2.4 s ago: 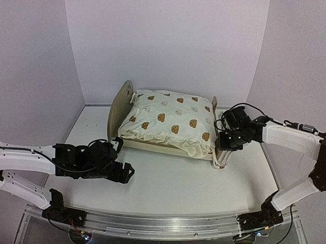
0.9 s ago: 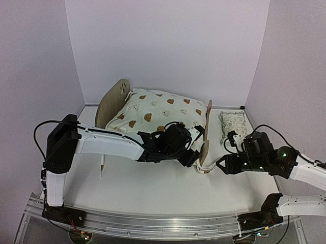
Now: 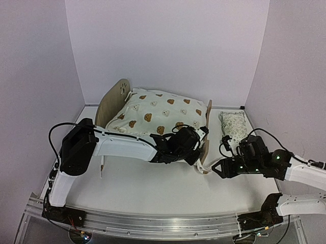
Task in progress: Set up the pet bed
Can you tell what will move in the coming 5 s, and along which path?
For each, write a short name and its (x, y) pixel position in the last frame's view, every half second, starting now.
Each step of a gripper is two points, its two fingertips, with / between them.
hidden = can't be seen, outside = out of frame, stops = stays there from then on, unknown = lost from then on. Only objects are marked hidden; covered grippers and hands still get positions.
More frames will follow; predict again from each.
robot's left gripper: (196, 150)/(196, 150) (198, 138)/(198, 138) (195, 136)/(196, 137) (195, 135)/(195, 135) (195, 136)/(195, 136) (194, 137)/(194, 137) (193, 138)/(194, 138) (191, 133)/(191, 133) (189, 136)/(189, 136) (189, 138)/(189, 138) (192, 144)/(192, 144)
robot's right gripper: (212, 168)/(222, 165) (203, 170)/(212, 165) (204, 169)/(213, 163) (203, 168)/(209, 164) (203, 165)/(206, 163) (207, 159)/(207, 159) (209, 136)/(209, 136) (201, 129)/(201, 129) (202, 144)/(202, 144) (197, 146)/(203, 144) (203, 147)/(211, 145)

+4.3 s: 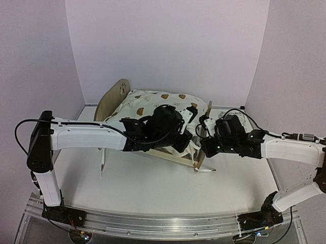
wooden pet bed frame: (151, 130) (151, 130) (151, 130) (151, 130) (152, 130) (144, 131) (141, 132) (142, 134) (143, 135) stops
bear-print cushion with ties: (157, 119) (157, 121) (157, 122) (157, 122) (159, 122) (151, 125) (146, 127) (148, 129) (150, 130) stops
robot's left gripper: (189, 136)/(189, 136) (190, 143)/(191, 143) (192, 145)/(192, 145) (192, 144)/(193, 145) (191, 144)/(193, 146) (180, 148)/(187, 153) (182, 151)/(190, 158) (191, 156)/(197, 162) (197, 153)/(198, 153) (197, 142)/(198, 143) (191, 145)/(200, 147)
robot's right gripper: (199, 145)/(202, 143) (201, 145)/(209, 142) (203, 153)/(212, 152) (200, 156)/(206, 156) (201, 154)/(209, 152) (202, 150)/(204, 150) (201, 149)/(203, 149) (204, 150)/(206, 150) (206, 153)/(209, 152) stops

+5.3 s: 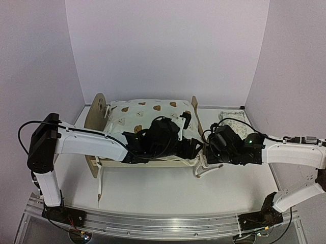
robot's left gripper: (187, 142)/(202, 146) (177, 148)/(190, 156) (172, 172)/(179, 185) (178, 176)/(184, 191) (185, 167)/(193, 178) (189, 163)/(197, 171) (186, 164)/(193, 171) (190, 161)/(196, 166) (192, 159)/(198, 163) (197, 161)/(197, 161) (197, 161)/(197, 161)
robot's right gripper: (208, 153)/(210, 153) (209, 148)/(211, 148) (207, 146)/(210, 146) (207, 146)/(209, 146) stops

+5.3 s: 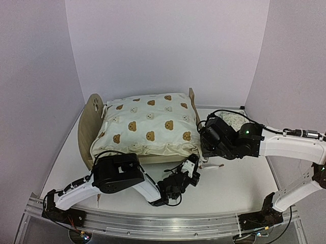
wooden pet bed frame: (141, 131) (141, 131) (141, 131) (140, 132) (140, 132) (140, 132) (137, 132) (134, 131) stops
bear-print cushion with ties: (146, 126) (146, 126) (146, 126) (146, 127) (146, 127) (145, 127) (143, 127) (141, 128) stops
robot's left gripper: (198, 161)/(198, 162) (198, 162)/(198, 162) (198, 162)/(198, 162) (197, 165)/(197, 165) (195, 167)/(195, 167) (194, 177)/(194, 177) (196, 194)/(196, 194) (194, 201)/(194, 201) (190, 203)/(190, 203) (189, 204)/(189, 204) (185, 205)/(185, 205)
robot's right gripper: (206, 145)/(209, 144) (206, 144)/(209, 144) (206, 144)/(209, 144) (205, 146)/(208, 146) (205, 147)/(208, 146) (205, 146)/(208, 146) (201, 147)/(203, 146) (197, 147)/(199, 147) (196, 150)/(198, 150) (191, 152)/(204, 151) (195, 166)/(208, 165)

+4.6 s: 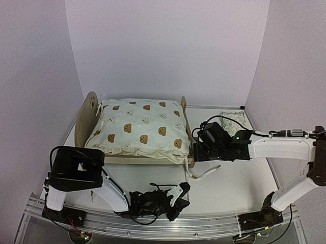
wooden pet bed frame: (134, 132) (134, 133) (131, 132) (129, 132) (128, 133) (127, 133) (125, 134) stops
bear-print cushion with ties: (141, 129) (140, 129) (137, 129) (135, 129) (135, 130) (133, 130) (131, 131) stops
robot's left gripper: (188, 204)/(188, 204) (185, 205)/(185, 205) (184, 205)/(184, 205) (180, 206)/(180, 206) stops
robot's right gripper: (192, 152)/(207, 151) (193, 168)/(205, 167) (180, 169)/(191, 169) (185, 172)/(196, 171) (192, 182)/(203, 177) (187, 181)/(198, 174) (190, 184)/(198, 175) (188, 184)/(194, 175) (185, 181)/(191, 172) (185, 181)/(191, 172) (184, 179)/(188, 173)

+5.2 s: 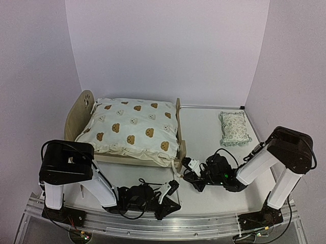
robot's left gripper: (180, 208)/(180, 208) (179, 208)/(179, 208) (178, 202)/(178, 202) (172, 198)/(172, 198) (169, 197)/(169, 197) (168, 200)/(168, 200) (168, 199)/(168, 199) (167, 195)/(167, 195) (169, 187)/(169, 187) (169, 186)/(169, 186) (168, 184)/(168, 184)
robot's right gripper: (184, 177)/(185, 175) (181, 180)/(181, 180) (169, 170)/(169, 170) (168, 164)/(168, 164) (165, 174)/(169, 173) (176, 175)/(181, 173) (175, 186)/(179, 185) (175, 188)/(181, 184) (179, 192)/(183, 183) (172, 194)/(173, 184) (168, 189)/(170, 178)

